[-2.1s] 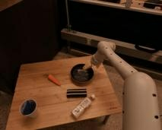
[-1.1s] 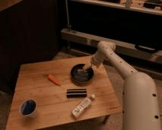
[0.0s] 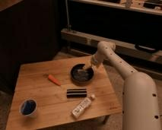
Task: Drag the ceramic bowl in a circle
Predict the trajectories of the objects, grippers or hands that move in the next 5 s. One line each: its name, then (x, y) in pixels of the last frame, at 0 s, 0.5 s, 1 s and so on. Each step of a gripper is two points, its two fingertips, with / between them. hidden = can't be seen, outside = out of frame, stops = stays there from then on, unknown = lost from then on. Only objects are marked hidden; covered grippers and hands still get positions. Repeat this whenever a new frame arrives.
black ceramic bowl: (82, 74) (82, 74) (82, 74) (79, 74) (76, 72) (71, 70) (68, 70) (69, 69) (79, 69) (91, 73) (97, 80)
robot's right gripper: (95, 68)/(83, 70) (96, 69)/(84, 70) (92, 71)/(87, 72) (89, 71)/(88, 71) (84, 67)/(83, 67) (75, 64)/(74, 65) (75, 64)/(74, 65) (76, 64)/(76, 64) (89, 65)/(88, 65) (102, 69)/(101, 69) (107, 77)/(107, 77)

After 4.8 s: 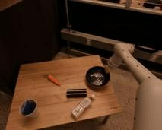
black ceramic bowl: (98, 77) (96, 84) (85, 83) (75, 80) (75, 79) (76, 77) (78, 76) (83, 78) (84, 81) (80, 83) (77, 83)
black striped block: (77, 93) (76, 94) (70, 96) (70, 97) (70, 97) (70, 97) (70, 97) (70, 97) (69, 97) (68, 98) (67, 98)
robot's right gripper: (107, 74)/(106, 74) (103, 78)/(102, 79) (89, 75)/(88, 76) (80, 71)/(80, 72) (80, 70)/(80, 71) (81, 70)/(80, 71) (82, 70)/(82, 70) (92, 71)/(92, 71) (93, 77)/(93, 77) (86, 76)/(86, 76) (79, 73)/(79, 74)

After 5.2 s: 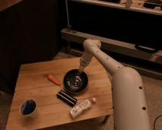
black ceramic bowl: (76, 81) (83, 75) (90, 70) (94, 76) (96, 86) (90, 87) (80, 87) (76, 83) (78, 78) (83, 76) (88, 80)
robot's right gripper: (81, 70)/(81, 71) (91, 63)/(90, 63) (98, 63)/(97, 64) (102, 70)/(101, 71) (103, 79)/(103, 80) (92, 77)/(92, 78) (82, 76)/(82, 77) (79, 72)/(78, 73) (82, 68)/(82, 68) (88, 68)/(88, 68) (97, 71)/(97, 72)

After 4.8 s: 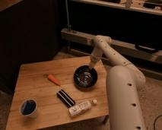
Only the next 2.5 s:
black ceramic bowl: (86, 77) (93, 83) (99, 89) (95, 92) (81, 92) (77, 89)
black striped block: (66, 98) (66, 98) (66, 98) (66, 98) (65, 99) (63, 100)
plastic bottle with white label: (82, 107) (81, 108) (81, 109) (81, 110) stops
robot's right gripper: (92, 69)/(92, 70) (106, 77)/(105, 77) (109, 82)/(109, 82) (96, 81)/(95, 82) (80, 81)/(80, 82) (78, 76)/(78, 76)

